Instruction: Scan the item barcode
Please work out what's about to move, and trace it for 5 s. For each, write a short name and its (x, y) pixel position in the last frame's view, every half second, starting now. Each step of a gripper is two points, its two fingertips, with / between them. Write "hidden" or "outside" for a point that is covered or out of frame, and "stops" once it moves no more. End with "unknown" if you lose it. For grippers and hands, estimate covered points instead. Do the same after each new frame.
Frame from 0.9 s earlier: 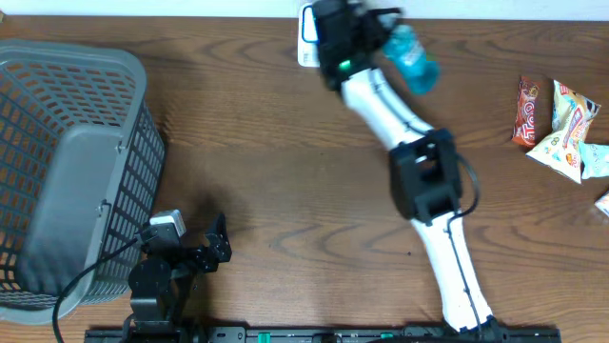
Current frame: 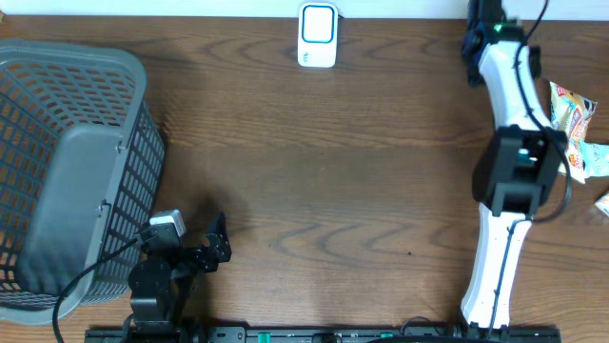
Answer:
robot's left gripper: (177, 222)/(219, 215) (177, 222)/(219, 215) (177, 222)/(219, 215) (177, 222)/(219, 215) (177, 222)/(219, 215) (177, 222)/(219, 215) (177, 222)/(219, 215) (177, 222)/(219, 215) (177, 222)/(219, 215) (177, 222)/(219, 215) (173, 209)/(217, 204)
robot's right gripper: (495, 66)/(542, 63) outside outside (557, 4)/outside (573, 103)/outside (581, 162)/outside (538, 202)/outside (470, 186)/(532, 185) (451, 188)/(504, 190) (450, 192)/(501, 194) (450, 192)/(501, 194)

